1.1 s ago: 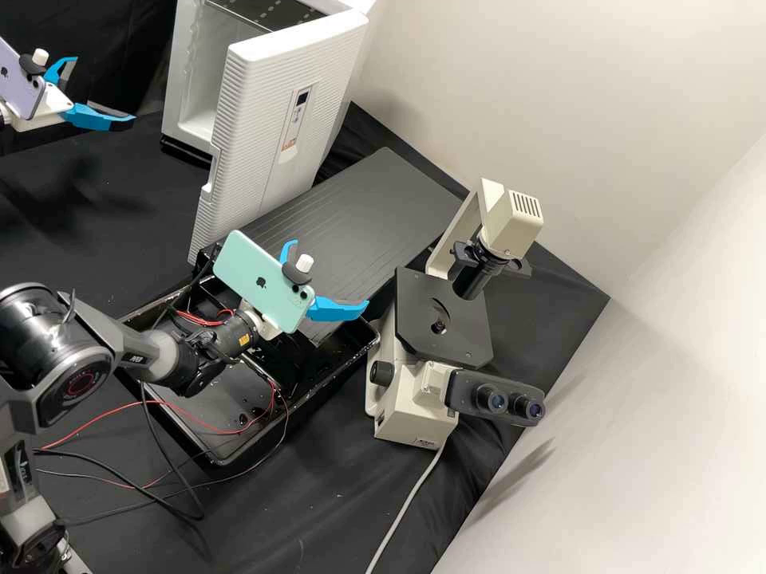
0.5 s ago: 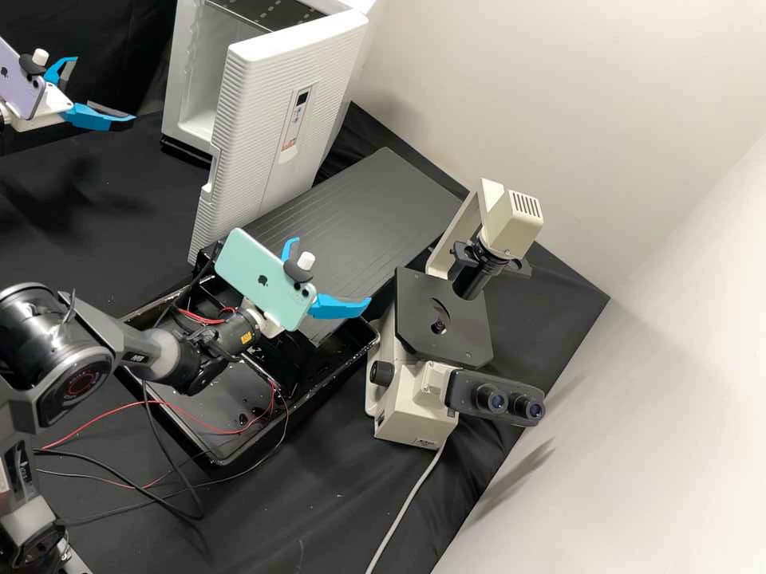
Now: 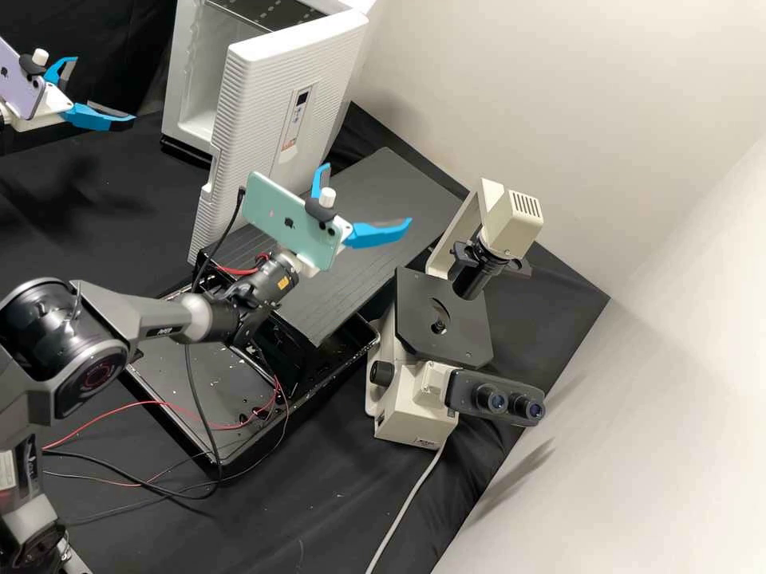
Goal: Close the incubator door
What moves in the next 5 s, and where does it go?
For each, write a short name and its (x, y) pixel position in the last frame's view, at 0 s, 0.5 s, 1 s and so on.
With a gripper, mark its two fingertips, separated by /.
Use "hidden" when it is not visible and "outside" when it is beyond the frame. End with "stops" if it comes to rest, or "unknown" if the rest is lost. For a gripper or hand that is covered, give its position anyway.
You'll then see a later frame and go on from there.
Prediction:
robot's right gripper: (409, 230)/(327, 171) (406, 148)/(312, 106) (440, 148)/(353, 105) (469, 111)/(379, 74) (433, 52)/(334, 43) (394, 6)/(289, 2) outside (394, 56)/(285, 28) (389, 80)/(282, 49) (406, 132)/(313, 98) (422, 129)/(335, 98)

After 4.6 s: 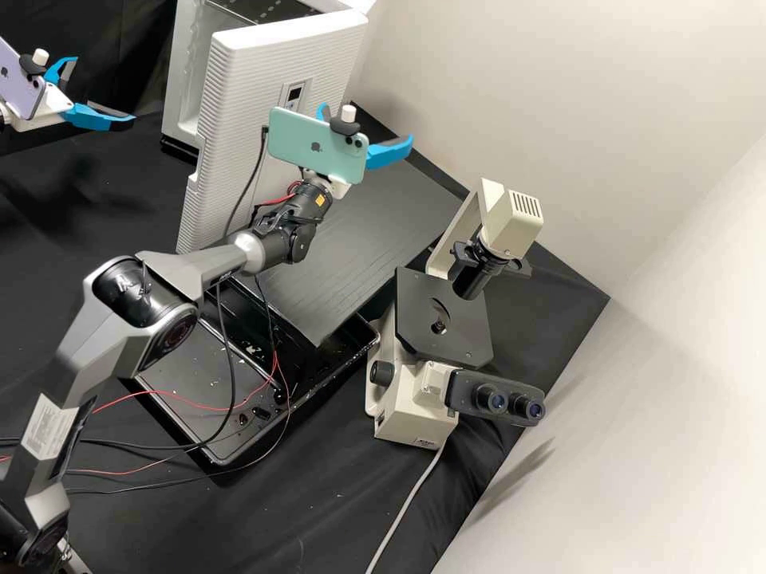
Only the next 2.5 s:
white ribbed incubator door: (268, 123) (268, 123) (265, 120) (251, 105) (247, 87) (250, 79)
robot's right gripper: (417, 147)/(329, 109) (424, 124)/(337, 94) (402, 96)/(315, 90) (386, 84)/(303, 89) (363, 54)/(276, 62) (358, 56)/(270, 64)

